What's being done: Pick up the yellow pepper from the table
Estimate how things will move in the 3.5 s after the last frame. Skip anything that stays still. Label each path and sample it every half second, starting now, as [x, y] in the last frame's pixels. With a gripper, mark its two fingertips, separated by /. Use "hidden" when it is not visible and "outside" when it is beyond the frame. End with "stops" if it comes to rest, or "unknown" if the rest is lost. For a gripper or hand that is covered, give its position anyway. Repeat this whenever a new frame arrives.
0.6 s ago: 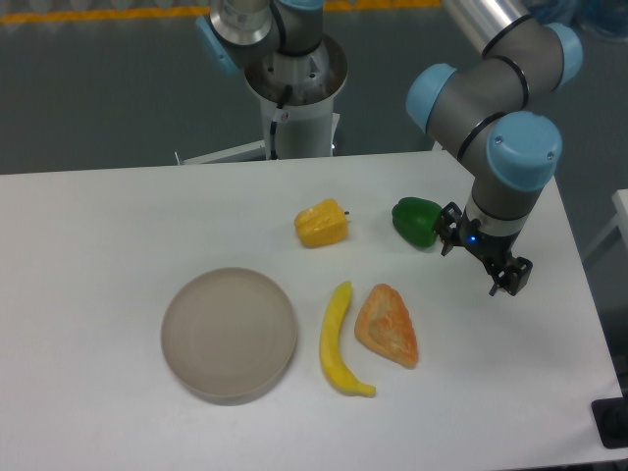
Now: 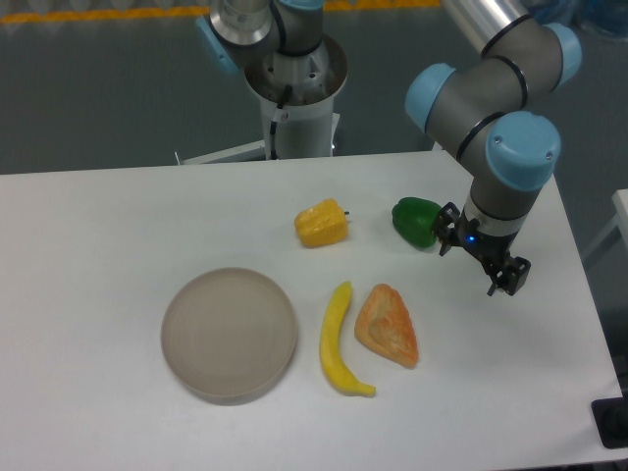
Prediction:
yellow bell pepper: [322, 224] [322, 224] [322, 224] [322, 224] [322, 225] [321, 229] [340, 237] [404, 246]
gripper: [493, 289]/[448, 253] [461, 286]/[420, 250] [404, 253]/[369, 216] [352, 218]/[322, 183] [336, 231]/[306, 196] [332, 242]/[308, 213] [338, 237]/[335, 234] [402, 248]/[397, 245]

